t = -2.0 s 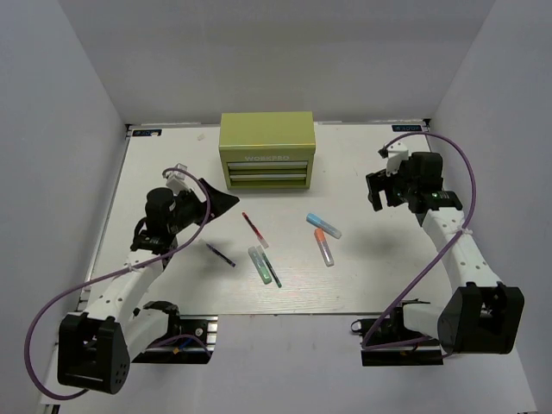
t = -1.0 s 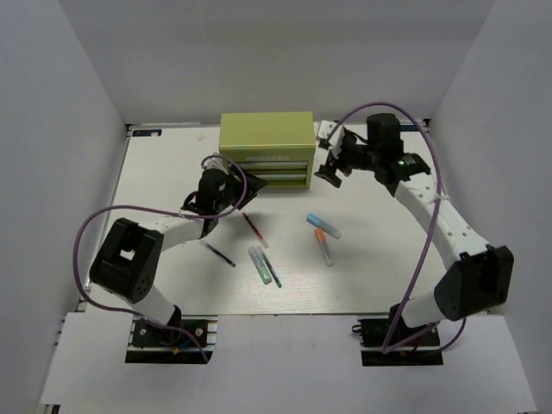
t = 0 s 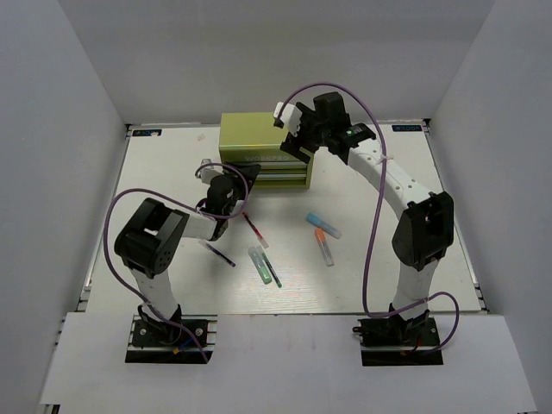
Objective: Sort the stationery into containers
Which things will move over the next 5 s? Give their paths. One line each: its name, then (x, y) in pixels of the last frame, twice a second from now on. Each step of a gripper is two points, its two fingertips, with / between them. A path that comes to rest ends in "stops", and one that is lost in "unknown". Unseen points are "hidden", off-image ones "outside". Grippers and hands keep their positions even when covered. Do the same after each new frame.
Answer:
robot's left gripper: (252, 178)/(259, 166) (254, 170)/(257, 159) (256, 171)/(258, 161) (259, 164)/(259, 159) (259, 163)/(258, 161) (258, 167)/(258, 165) (258, 178)/(258, 176) (256, 190)/(258, 181) (255, 190)/(260, 177) (242, 221)/(249, 214) (231, 244)/(250, 230)
robot's right gripper: (291, 152)/(301, 126) (294, 160)/(301, 135) (294, 160)/(301, 136) (295, 159)/(301, 136) (295, 159)/(301, 136) (295, 156)/(301, 134) (294, 154)/(301, 132) (293, 157)/(301, 132) (309, 175)/(318, 148) (332, 222)/(335, 216) (326, 231)/(335, 220)

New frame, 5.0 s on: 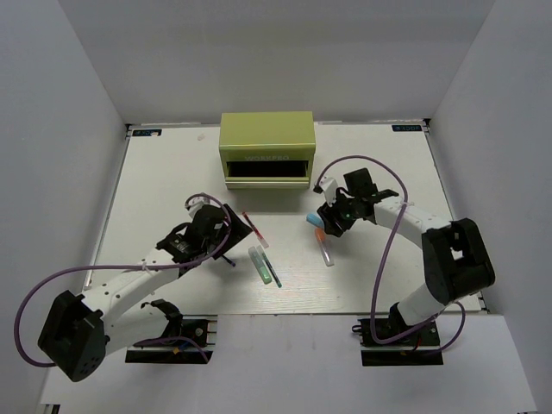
blue highlighter: (324, 226) (324, 224) (318, 210) (297, 180) (277, 172) (263, 167) (264, 170) (263, 167) (263, 167) hidden hidden
green highlighter: (260, 265) (260, 265) (260, 265) (260, 265) (260, 265) (259, 265) (258, 267) (259, 267) (267, 253) (275, 175) (266, 156)
robot's left gripper: (231, 244)/(250, 230) (230, 251)/(252, 237) (231, 256)/(253, 240) (238, 254)/(257, 238) (242, 264)/(259, 250) (250, 266)/(263, 257) (252, 268)/(264, 262) (256, 270)/(261, 267) (264, 252)/(270, 248) (274, 173)/(278, 167) (264, 158)/(267, 152)
robot's right gripper: (326, 231)/(335, 220) (328, 230)/(336, 220) (335, 234)/(338, 228) (314, 191)/(315, 183) (284, 169)/(285, 153) (293, 179)/(297, 160) (306, 195)/(312, 177) (310, 195)/(316, 177) (318, 220)/(329, 194) (333, 217)/(335, 215) (331, 226)/(338, 214)

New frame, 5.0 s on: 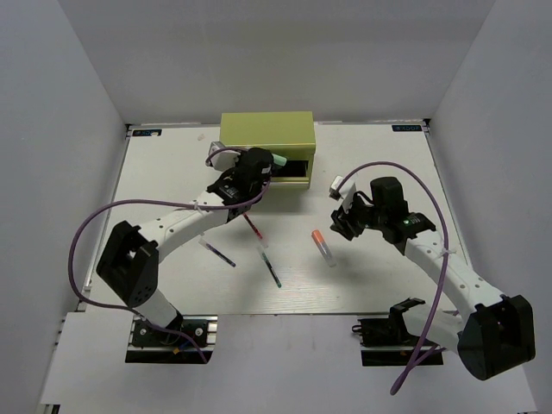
green highlighter: (267, 156) (262, 169) (261, 175) (261, 175) (261, 175) (261, 175) (261, 175) (261, 175) (261, 175) hidden hidden
orange highlighter: (323, 248) (323, 248) (323, 248) (325, 247) (328, 246) (304, 184) (283, 166) hidden hidden hidden hidden
robot's left gripper: (264, 158)/(267, 152) (263, 168)/(270, 149) (265, 168)/(273, 153) (228, 211)/(248, 191) (213, 252)/(232, 231) (214, 261)/(233, 240) (214, 263)/(233, 243) (215, 264)/(234, 243) (228, 250)/(242, 238) (232, 241)/(249, 230) (233, 233)/(249, 220)
robot's right gripper: (331, 226)/(338, 214) (327, 230)/(337, 213) (326, 234)/(336, 220) (320, 251)/(330, 239) (322, 245)/(326, 240) (302, 189)/(304, 181) (276, 170)/(276, 162) (268, 169)/(268, 164) (264, 187)/(264, 187) (269, 190)/(269, 190) (272, 175)/(272, 175)

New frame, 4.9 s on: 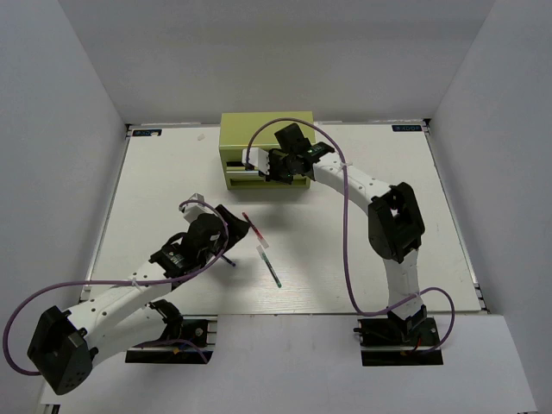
robot's left gripper: (231, 236)/(248, 224) (245, 220)/(261, 206) (259, 197)/(264, 189) (266, 181)/(271, 168) (263, 181)/(266, 170) (266, 174)/(267, 169) (265, 177)/(266, 172) (264, 193)/(265, 188) (259, 200)/(264, 187) (257, 207)/(265, 193) (233, 242)/(246, 226)
robot's right gripper: (271, 178)/(271, 178) (274, 170)/(274, 170) (283, 176)/(286, 154) (285, 165)/(292, 139) (285, 152)/(293, 127) (285, 154)/(294, 129) (286, 154)/(294, 128) (286, 154)/(294, 129) (288, 158)/(297, 133) (295, 181)/(302, 154) (280, 223)/(280, 218)

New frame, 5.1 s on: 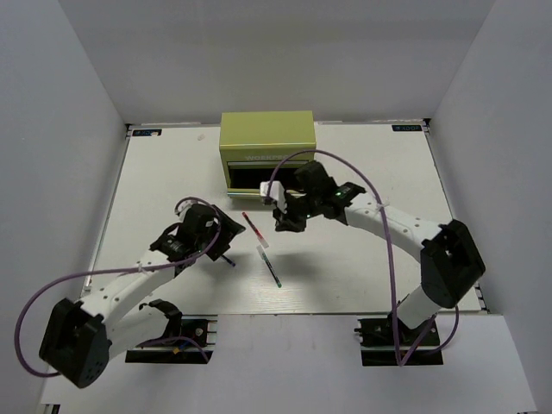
red pen: (255, 229) hidden hidden (249, 233) (239, 200) (259, 171) hidden hidden hidden hidden hidden
dark blue pen: (218, 254) (218, 254) (218, 254) (218, 254) (218, 254) (218, 254) (218, 254) (218, 254) (220, 249) (234, 228) (250, 188)
robot's left gripper: (228, 244)/(243, 228) (206, 267)/(223, 245) (203, 274)/(220, 250) (204, 275)/(220, 251) (208, 273)/(222, 252) (211, 266)/(225, 246) (212, 265)/(226, 246) (214, 254)/(222, 245) (219, 249)/(221, 247) (232, 231)/(233, 230) (251, 188)/(252, 186)
robot's right gripper: (275, 229)/(276, 226) (254, 244)/(257, 234) (254, 237)/(259, 229) (255, 235)/(255, 235) (248, 198)/(248, 198) (270, 172)/(270, 172) (272, 186)/(274, 170) (277, 199)/(281, 179) (283, 212)/(290, 187) (291, 207)/(297, 192) (299, 199)/(299, 199)

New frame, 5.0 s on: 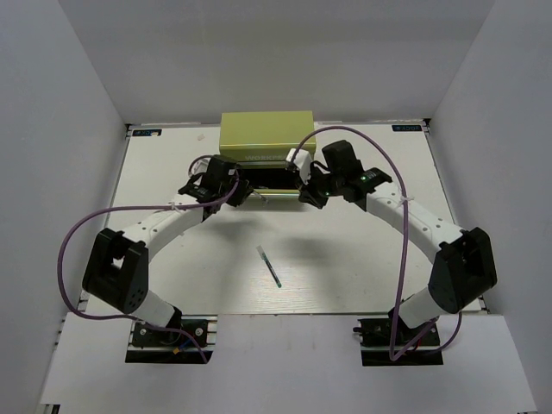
green pen: (270, 267) (270, 267) (270, 267) (270, 267) (267, 269) (263, 270) (263, 270) (268, 266) (278, 260) hidden hidden
robot's left gripper: (250, 190)/(251, 188) (259, 181)/(261, 172) (253, 188)/(260, 168) (213, 241)/(230, 223) (205, 254)/(221, 234) (200, 255)/(216, 235) stops
robot's right gripper: (299, 199)/(299, 199) (302, 207)/(307, 196) (297, 214)/(302, 203) (276, 260)/(282, 247) (266, 269)/(274, 255) (260, 269)/(267, 256) (256, 269)/(263, 259) (261, 263)/(264, 258) (269, 256)/(270, 255) (263, 194)/(263, 193) (253, 175)/(253, 174)

